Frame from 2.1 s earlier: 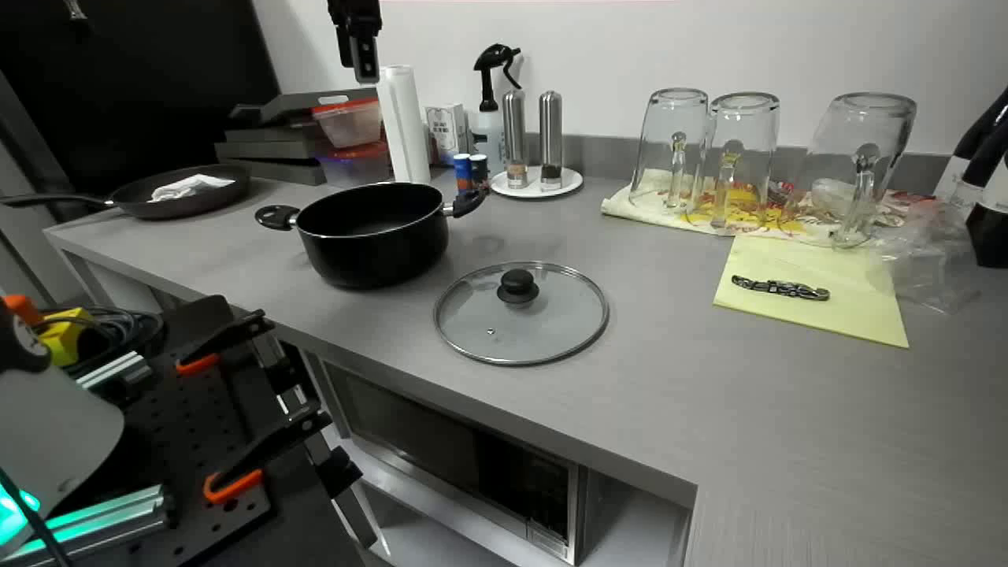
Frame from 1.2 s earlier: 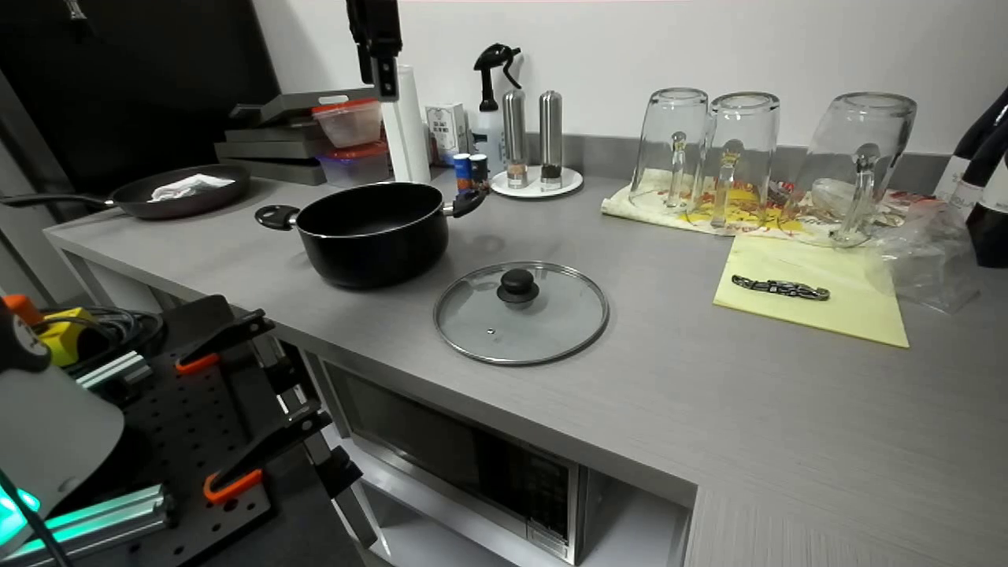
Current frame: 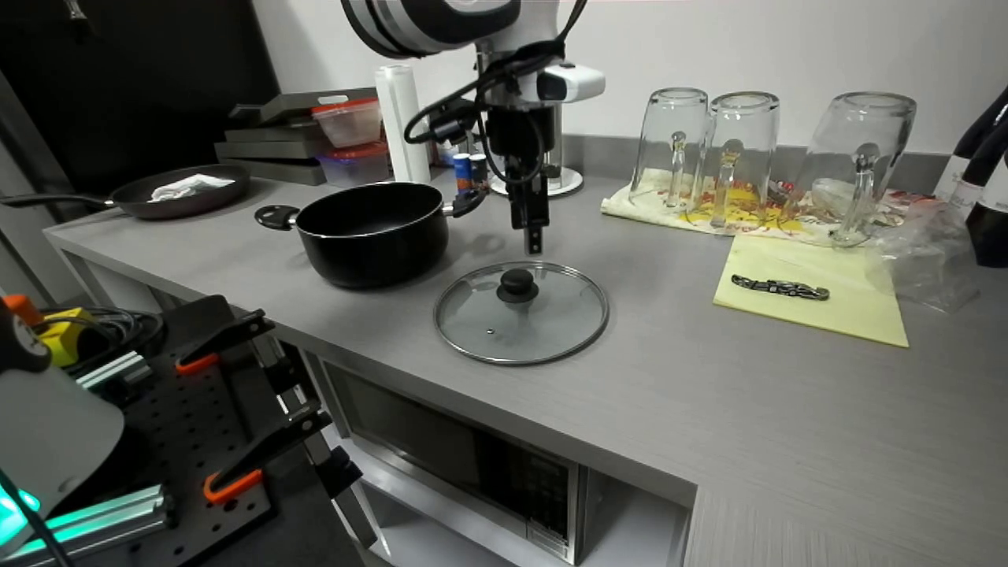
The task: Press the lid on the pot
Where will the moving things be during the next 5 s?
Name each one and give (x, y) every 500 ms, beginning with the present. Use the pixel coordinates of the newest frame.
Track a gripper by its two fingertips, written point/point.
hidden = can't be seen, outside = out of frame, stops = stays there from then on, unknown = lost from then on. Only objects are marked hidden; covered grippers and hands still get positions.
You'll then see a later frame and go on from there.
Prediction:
glass lid with black knob: (521, 312) (521, 312) (521, 312) (521, 312) (527, 307) (533, 300) (535, 249) (535, 177) (500, 158) (447, 166) (406, 180)
gripper: (535, 255)/(521, 230) (536, 280)/(522, 254) (530, 285)/(518, 260) (525, 295)/(514, 268) (521, 296)/(516, 281) (526, 292)/(521, 277) (564, 236)/(553, 223) (557, 145)/(539, 138) (492, 123)/(472, 121) (447, 139)/(427, 138) (411, 151)/(389, 153)

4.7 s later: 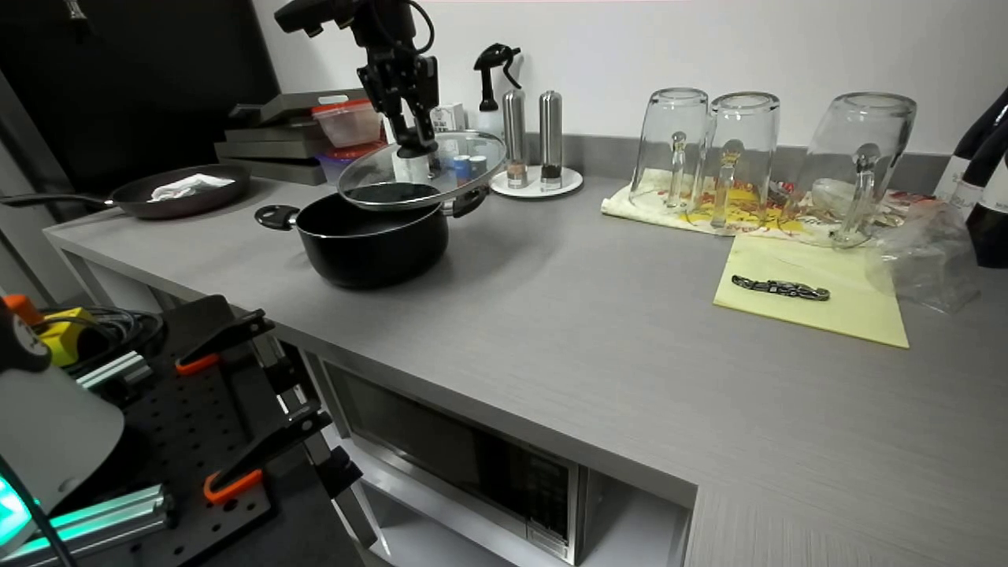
glass lid with black knob: (422, 170) (393, 188) (386, 203) (384, 202) (378, 200) (370, 201) (366, 202) (365, 202) (361, 203) stops
gripper: (429, 144)/(408, 143) (402, 162)/(380, 165) (397, 177)/(374, 181) (395, 176)/(372, 181) (389, 173)/(366, 178) (379, 175)/(356, 181) (374, 175)/(352, 181) (373, 175)/(350, 180) (373, 175)/(350, 179) (369, 181)/(346, 184) (368, 183)/(344, 186)

